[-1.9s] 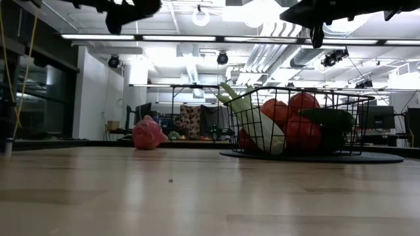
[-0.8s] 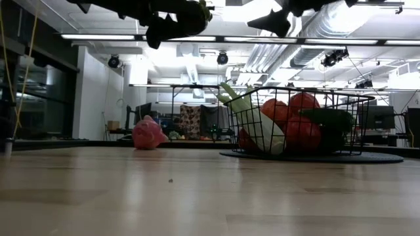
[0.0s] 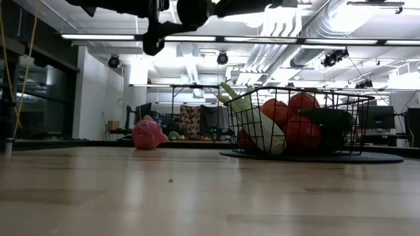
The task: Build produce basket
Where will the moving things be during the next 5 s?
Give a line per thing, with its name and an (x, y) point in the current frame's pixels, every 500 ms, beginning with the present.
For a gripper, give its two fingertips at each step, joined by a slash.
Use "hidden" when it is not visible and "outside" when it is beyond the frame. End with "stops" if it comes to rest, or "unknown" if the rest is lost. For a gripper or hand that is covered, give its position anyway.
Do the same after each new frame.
dark purple eggplant: (196, 9) (194, 1) (195, 2) (195, 2) (219, 9) (260, 19) (292, 25) (294, 12) (294, 19) (291, 49) (288, 66)
robot's left gripper: (198, 29)/outside (201, 14)/outside (202, 15)/outside (202, 14)/outside (201, 23)/outside (166, 40)/(171, 16) (151, 2)/outside outside stops
robot's right gripper: (221, 13)/(214, 12) outside outside outside outside (241, 18)/(240, 19) (286, 16)/(287, 32) outside/(288, 10) outside/(288, 16) (278, 63)/(288, 74) (268, 91)/(286, 100)

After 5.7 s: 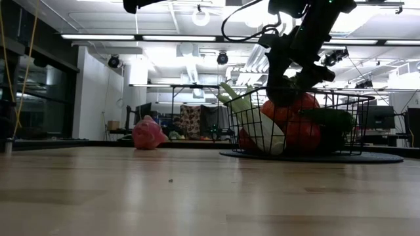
dark purple eggplant: (284, 90) (287, 104) (289, 112) stops
pink dragon fruit: (148, 134) (148, 134) (148, 134) (148, 134) (148, 134) (148, 134) (148, 134) (148, 134) (153, 113) (157, 92) (161, 71)
robot's left gripper: outside outside outside outside outside (146, 3)/outside (138, 50)/(157, 36) (132, 110)/(155, 106) (135, 130)/(158, 126) (138, 135)/(158, 132) (154, 77)/(163, 72)
robot's right gripper: (269, 92)/(287, 101) (263, 89)/(287, 102) (272, 30)/(285, 50) (286, 11)/(288, 41) outside/(280, 24) outside/(280, 25) stops

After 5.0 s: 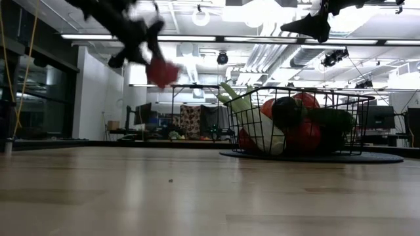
pink dragon fruit: (161, 71) (166, 45) (171, 18) (182, 2) (201, 3) (208, 2) (220, 6) (241, 15) (296, 30) (313, 52) (308, 82)
robot's left gripper: (154, 77)/(163, 72) outside outside outside outside outside outside outside outside outside outside
robot's right gripper: outside/(281, 28) outside/(281, 29) outside/(281, 28) outside/(241, 23) outside outside outside outside (301, 9)/(302, 13) (296, 43)/(297, 42) (289, 94)/(287, 92)

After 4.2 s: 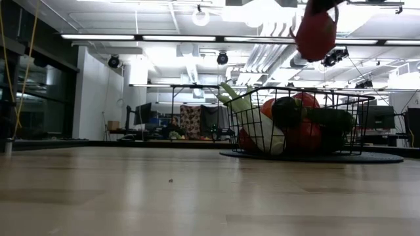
pink dragon fruit: (316, 34) (311, 64) (306, 94) (306, 100) stops
robot's left gripper: outside outside outside outside outside outside outside outside outside outside (101, 22)/(101, 22)
robot's right gripper: (310, 17)/(311, 19) (291, 67)/(290, 65) (290, 102)/(287, 100) (293, 102)/(286, 98) (283, 65)/(280, 66) outside/(285, 5) outside outside outside outside outside

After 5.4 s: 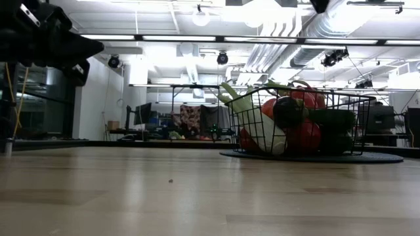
robot's right gripper: outside outside (343, 12)/(343, 13) (339, 22)/(339, 22) (333, 56)/(333, 56) stops

